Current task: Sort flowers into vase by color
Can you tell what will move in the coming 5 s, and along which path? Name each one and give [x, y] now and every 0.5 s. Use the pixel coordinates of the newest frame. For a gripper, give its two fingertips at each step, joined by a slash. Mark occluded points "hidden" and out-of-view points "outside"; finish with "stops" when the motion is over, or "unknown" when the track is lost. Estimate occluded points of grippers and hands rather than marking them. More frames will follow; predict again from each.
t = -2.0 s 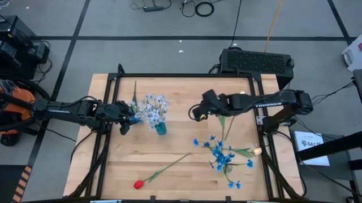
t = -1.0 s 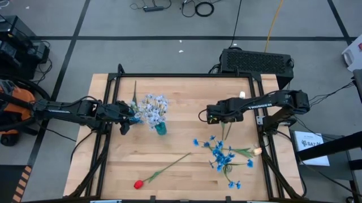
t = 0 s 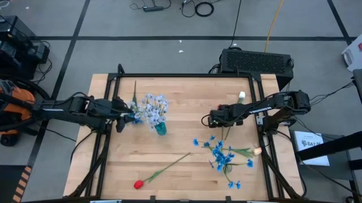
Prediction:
red tulip: [222, 121] [220, 123] [221, 122] [225, 119] [230, 117] [234, 115] [247, 129] [255, 149] [247, 157] [234, 158] [231, 160]
pale peach tulip: [237, 151] [237, 151] [237, 150] [233, 149] [228, 148] [223, 147] stops
robot's right gripper: [219, 124]/[222, 124] [221, 125]/[222, 124] [222, 120]/[222, 120] [220, 106]/[220, 106] [226, 99]/[226, 99] [233, 110]/[233, 110] [244, 129]/[244, 129] [258, 153]/[258, 153] [243, 156]/[243, 156] [233, 158]/[233, 158] [229, 161]/[229, 161]

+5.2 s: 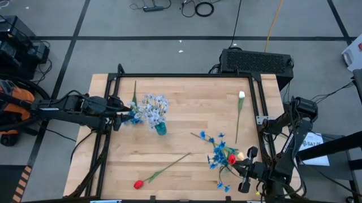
red tulip: [230, 160] [230, 161] [231, 162] [227, 164] [221, 162] [218, 161] stops
robot's left gripper: [132, 110]/[134, 117] [132, 110]/[134, 117] [132, 110]/[134, 117] [132, 110]/[134, 116] [132, 109]/[134, 116] [129, 106]/[133, 113] [126, 104]/[124, 112] [121, 106]/[114, 110] [123, 103]/[118, 107] [126, 91]/[123, 97] [117, 67]/[122, 71]
robot's right gripper: [229, 161]/[229, 161] [228, 163]/[229, 161] [237, 164]/[237, 158] [243, 135]/[243, 134] [236, 123]/[236, 123] [231, 115]/[231, 115] [229, 110]/[229, 110] [226, 112]/[226, 112] stops

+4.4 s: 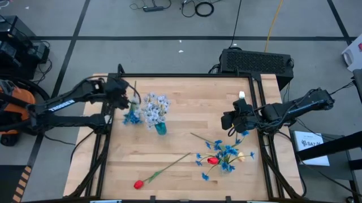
dense blue flower bunch: [134, 108] [134, 108] [134, 108] [134, 108] [133, 110] [135, 95] [142, 70] [162, 52] [186, 64] [191, 72] [195, 80]
robot's left gripper: [126, 94]/[123, 100] [122, 71]/[125, 77] [122, 79]/[128, 81] [128, 97]/[133, 97] [131, 105]/[136, 104] [135, 107]/[135, 107] [141, 57]/[141, 58] [167, 44]/[167, 44] [195, 59]/[196, 59] [203, 71]/[203, 71] [203, 73]/[203, 74]
robot's right gripper: [224, 113]/[224, 113] [224, 113]/[224, 113] [224, 113]/[224, 113] [224, 114]/[224, 114] [224, 116]/[224, 116] [224, 114]/[224, 114] [226, 102]/[226, 102] [226, 88]/[226, 88] [233, 66]/[234, 65] [220, 68]/[219, 63] [210, 65]/[208, 61]

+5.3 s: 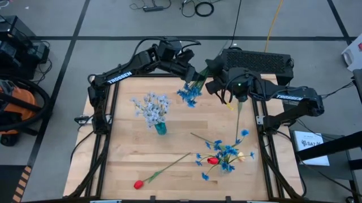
dense blue flower bunch: [198, 85] [196, 82] [213, 72] [241, 70] [246, 87] [259, 116] [272, 155] [261, 173] [245, 168] [240, 165] [238, 164]
robot's left gripper: [203, 78]/[204, 78] [203, 72]/[204, 73] [191, 52]/[192, 54] [157, 54]/[159, 59] [140, 70]/[142, 74] [136, 81]/[137, 84] [139, 95]/[141, 98] [135, 93]/[137, 96] [130, 94]/[132, 97] stops
robot's right gripper: [208, 64]/[206, 61] [210, 64]/[210, 63] [226, 73]/[226, 73] [244, 85]/[244, 85] [232, 101]/[232, 101] [238, 129]/[238, 129] [250, 169]/[250, 169] [242, 184]/[242, 184] [230, 171]/[230, 171] [226, 165]/[226, 165] [227, 166]/[227, 166]

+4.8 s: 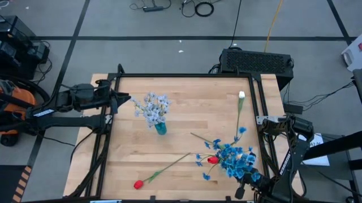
red tulip: [218, 161] [218, 161] [218, 160] [219, 157] [223, 154] [228, 150] stops
dense blue flower bunch: [238, 164] [237, 163] [236, 162] [234, 160] [232, 161] [229, 164] stops
sparse blue flower bunch: [225, 155] [224, 155] [223, 154] [224, 152] [230, 149] [235, 148] [238, 148] stops
robot's right gripper: [226, 166]/[226, 166] [227, 163]/[227, 163] [225, 162]/[225, 162] [225, 165]/[226, 163] [233, 169]/[235, 162] [243, 168]/[244, 161] [247, 147]/[247, 144] [242, 110]/[242, 110] [221, 98]/[221, 98] [227, 91]/[227, 91] [239, 100]/[242, 100]

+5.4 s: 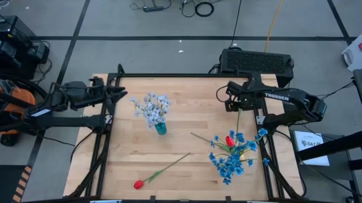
white tulip: [239, 114] [239, 114] [236, 110] [224, 91] [210, 80] [199, 95] [186, 108] [178, 110] [174, 112] [164, 114] [162, 116]
robot's left gripper: [126, 88]/[128, 92] [114, 94]/[117, 95] [124, 111]/[127, 113] [136, 117]/[138, 120] [141, 117]/[142, 121] [145, 114]/[146, 119] [147, 114]/[148, 119] stops
robot's right gripper: [236, 111]/[243, 111] [237, 105]/[244, 104] [236, 109]/[240, 108] [218, 86]/[218, 86] [210, 70]/[210, 70] [197, 93]/[197, 93] [185, 106]/[185, 106] [177, 108]/[177, 108] [171, 111]/[171, 111] [162, 110]/[162, 110] [160, 116]/[160, 116]

